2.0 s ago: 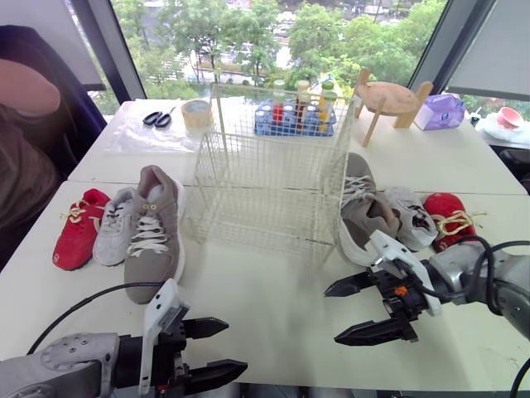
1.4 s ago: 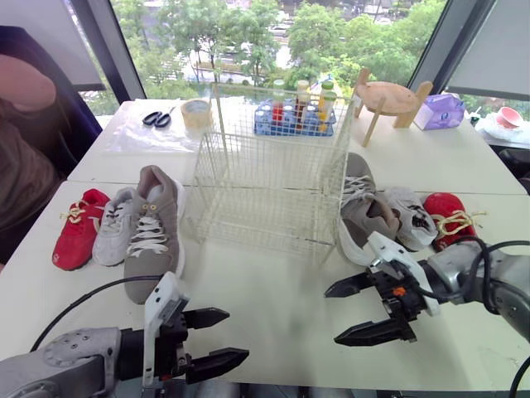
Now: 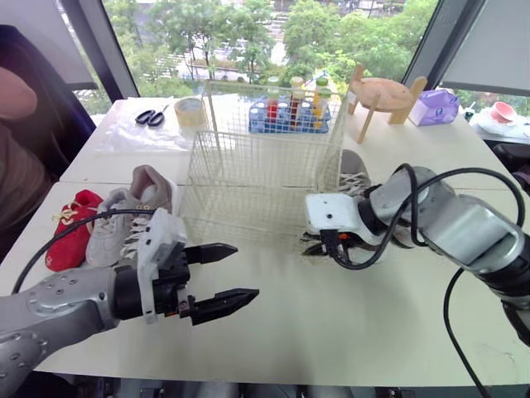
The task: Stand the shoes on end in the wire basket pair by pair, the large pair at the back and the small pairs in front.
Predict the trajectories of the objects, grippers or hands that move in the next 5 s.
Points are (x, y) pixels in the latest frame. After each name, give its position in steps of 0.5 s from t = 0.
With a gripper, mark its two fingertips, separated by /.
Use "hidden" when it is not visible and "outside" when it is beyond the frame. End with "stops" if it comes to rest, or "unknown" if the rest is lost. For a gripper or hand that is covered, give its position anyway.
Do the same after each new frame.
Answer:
cream wire basket: (263, 173) (256, 166) (250, 159) (246, 156) (243, 156) (247, 156) (248, 158) (247, 155) (242, 153) stops
large grey sneaker: (356, 206) (355, 206) (355, 206) (352, 206) (349, 206) (351, 206) (351, 210) (418, 25) (277, 65) (268, 88) (264, 94)
small white sneaker: (109, 228) (109, 228) (109, 228) (108, 228) (107, 229) (108, 228) (112, 227) (106, 229) (102, 230) stops
left gripper: (238, 250)/(259, 291) (239, 248)/(261, 288) (240, 246)/(262, 286) (248, 253)/(268, 290) (258, 265)/(277, 299) (254, 262)/(272, 295) (253, 260)/(270, 293) (230, 135)/(240, 140) (112, 3)/(122, 5) (139, 35)/(151, 38) (138, 36)/(149, 37)
right gripper: (301, 238)/(302, 253) (298, 224)/(297, 236) (295, 210)/(292, 220) (330, 202)/(317, 211) (389, 199)/(363, 206) (373, 209)/(346, 218) (368, 212)/(363, 216) (465, 18)/(457, 21) (352, 41)/(343, 61) (336, 57)/(329, 78) (329, 61)/(321, 81)

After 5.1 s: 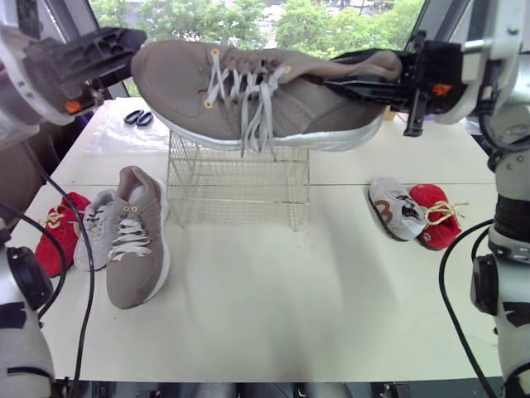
large grey sneaker: (263, 95) (254, 87) (246, 84) (215, 51) (203, 3) (259, 17) (283, 19) (305, 6) (279, 37) (272, 55) (269, 71)
left gripper: (137, 35)/(147, 35) (145, 56)/(157, 55) (161, 70)/(174, 70) (152, 44)/(159, 43) (156, 13)/(156, 8) (196, 45)/(202, 35) (206, 86)/(221, 79) (208, 138)/(238, 137) (190, 187)/(223, 196) (192, 186)/(225, 195) (169, 178)/(195, 184)
right gripper: (328, 61)/(320, 81) (322, 53)/(315, 74) (317, 50)/(310, 76) (345, 42)/(339, 56) (355, 24)/(355, 10) (303, 12)/(307, 0) (322, 3)/(325, 0) (345, 3)/(347, 4) (291, 21)/(282, 26) (287, 39)/(270, 66) (298, 61)/(283, 101)

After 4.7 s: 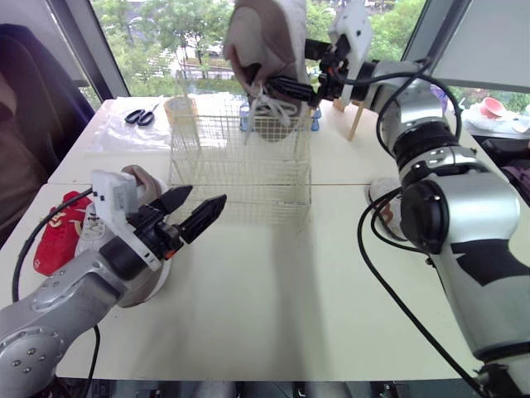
large grey sneaker: (269, 62) (269, 76) (269, 90) (268, 93) (267, 93) (270, 89) (278, 89) (277, 89) (279, 89) (283, 92) (285, 94)
large grey sneaker: (140, 235) (140, 235) (140, 235) (144, 231) (150, 226) (81, 141) (124, 23) (180, 3) (204, 47) (217, 83) (218, 92)
small white sneaker: (99, 229) (100, 228) (100, 228) (100, 228) (100, 228) (99, 226) (107, 221) (105, 220) (107, 220) stops
left gripper: (193, 186)/(226, 195) (153, 173)/(174, 176) (114, 160)/(122, 157) (119, 168)/(125, 163) (135, 181)/(142, 176) (46, 73)/(58, 66) outside outside (184, 37)/(195, 29) (202, 77)/(214, 71) (169, 97)/(198, 106)
right gripper: (286, 46)/(266, 82) (306, 72)/(295, 113) (327, 98)/(324, 144) (313, 129)/(312, 178) (291, 161)/(289, 213) (290, 156)/(288, 204) (314, 114)/(305, 163) (332, 98)/(318, 142) (335, 97)/(320, 141) (334, 99)/(318, 142) (345, 121)/(326, 153)

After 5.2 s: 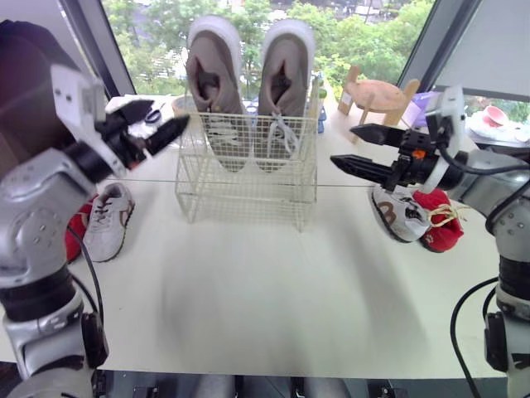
small white sneaker: (401, 211) (395, 210) (393, 210) (394, 211) (388, 185) (399, 95) (341, 41) (261, 61) (253, 39) (237, 2) (247, 16)
left gripper: (153, 101)/(190, 117) (226, 173)/(254, 194) (257, 203)/(283, 227) (253, 201)/(280, 223) (252, 199)/(278, 220) (225, 134)/(242, 144) (205, 38)/(215, 36) (211, 12)/(228, 0) (200, 1)/(213, 0) (185, 0)/(188, 0) (200, 10)/(206, 5)
right gripper: (349, 129)/(330, 158) (391, 176)/(371, 188) (406, 202)/(386, 206) (401, 209)/(386, 212) (399, 183)/(388, 187) (424, 92)/(412, 97) (380, 28)/(369, 41) (304, 41)/(295, 63) (345, 3)/(319, 34) (333, 20)/(350, 2) (328, 16)/(342, 0)

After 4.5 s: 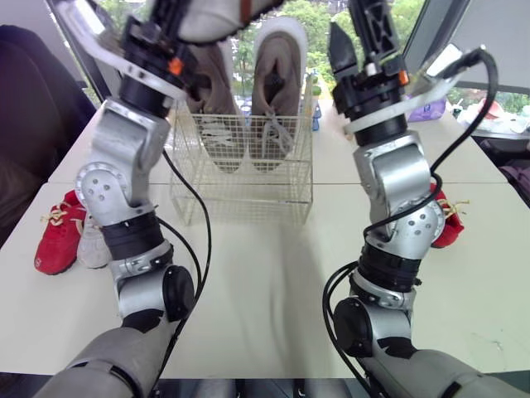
small white sneaker: (236, 0) (247, 17) (259, 34) (304, 14) (303, 75) (292, 134) (287, 150) stops
left gripper: (184, 0)/(186, 0) (201, 11)/(207, 5) (218, 21)/(229, 10) (215, 111)/(229, 105) (188, 154)/(214, 152) (186, 155)/(216, 155) (187, 157)/(217, 158) (160, 166)/(192, 166) (110, 191)/(138, 184) (100, 195)/(140, 186) (98, 202)/(144, 196)
right gripper: (332, 22)/(352, 0) (327, 16)/(341, 0) (322, 9)/(331, 0) (376, 2)/(384, 0) (346, 28)/(337, 49) (302, 91)/(296, 113) (303, 87)/(293, 130) (330, 49)/(324, 98) (283, 169)/(295, 223) (280, 181)/(287, 232) (275, 179)/(278, 230)

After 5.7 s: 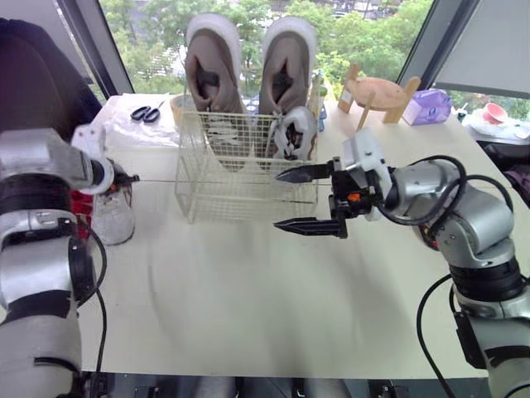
small white sneaker: (113, 205) (144, 168) (176, 132) (208, 95) (211, 119) (214, 143) (214, 148) (212, 149) (211, 150) stops
small red sneaker: (438, 218) (439, 218) (440, 219) (441, 219) (440, 219) (440, 219) (438, 218) (437, 218) (435, 217) (438, 145) (440, 72)
left gripper: (104, 189)/(137, 178) (135, 153)/(167, 144) (166, 117)/(196, 110) (197, 81)/(225, 75) (201, 105)/(226, 105) (205, 128)/(228, 135) (230, 161)/(254, 176) (262, 196)/(286, 219) (293, 231)/(319, 262) (252, 154)/(273, 175) (211, 77)/(228, 87)
right gripper: (275, 177)/(273, 225) (283, 178)/(280, 222) (291, 180)/(286, 219) (300, 182)/(292, 216) (300, 183)/(292, 216) (300, 185)/(291, 216) (345, 193)/(332, 215) (401, 202)/(384, 213) (458, 211)/(436, 211) (441, 141)/(421, 140) (423, 70)/(405, 70)

